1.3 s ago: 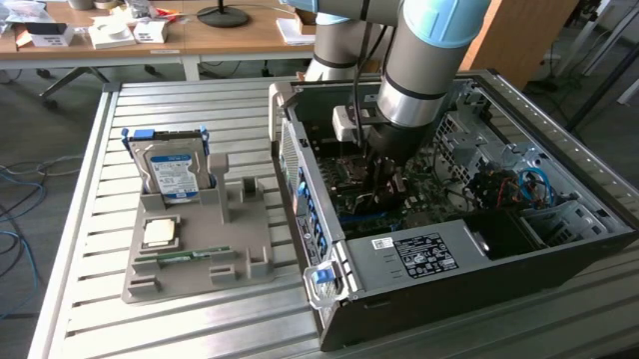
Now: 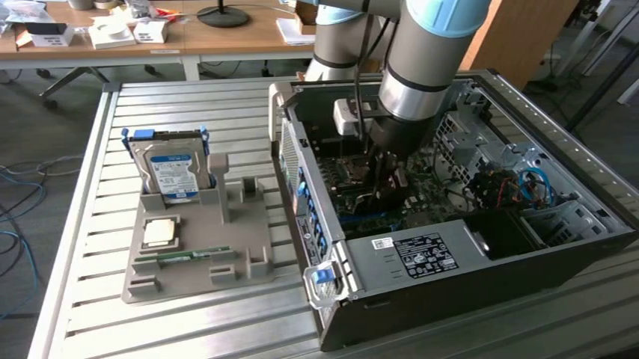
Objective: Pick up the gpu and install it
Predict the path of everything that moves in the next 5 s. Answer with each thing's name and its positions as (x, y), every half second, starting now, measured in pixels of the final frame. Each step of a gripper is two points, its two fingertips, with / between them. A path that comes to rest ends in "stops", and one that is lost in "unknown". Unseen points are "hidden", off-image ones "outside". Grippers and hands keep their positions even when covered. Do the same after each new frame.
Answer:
gripper: (370, 181)/(376, 199) (372, 177)/(378, 195) (373, 172)/(380, 190) (376, 166)/(382, 184) (378, 159)/(384, 177) (379, 154)/(386, 172) (380, 150)/(387, 169) stops

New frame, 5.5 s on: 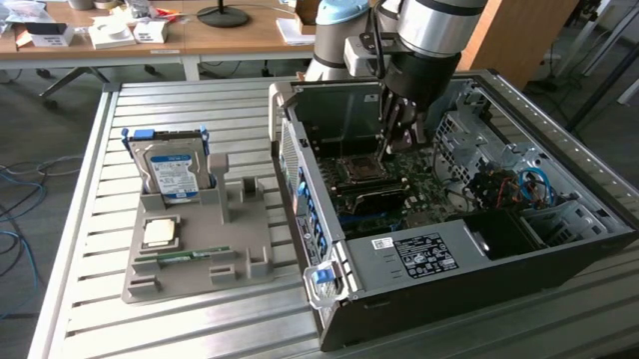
gripper: (384, 153)/(386, 159) (385, 156)/(385, 156) (385, 156)/(385, 156) (384, 158)/(384, 158) (383, 163)/(383, 163) (381, 167)/(381, 167) (380, 171)/(380, 171) (379, 175)/(379, 175) (377, 179)/(377, 179) stops

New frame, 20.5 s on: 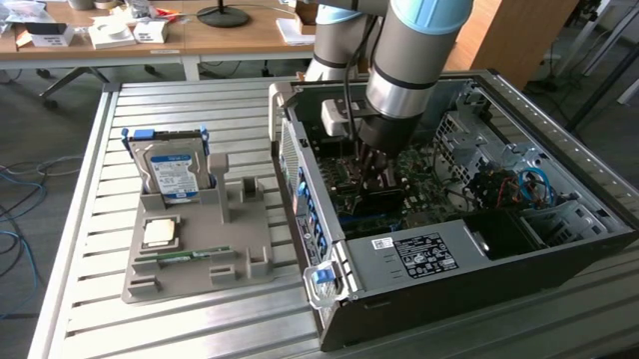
gripper: (363, 190)/(363, 190) (362, 190)/(362, 190) (362, 190)/(362, 191) (362, 190)/(362, 191) (362, 188)/(362, 188) (363, 184)/(364, 185) (365, 181)/(365, 181) (366, 179)/(366, 179) (368, 177)/(368, 177) stops

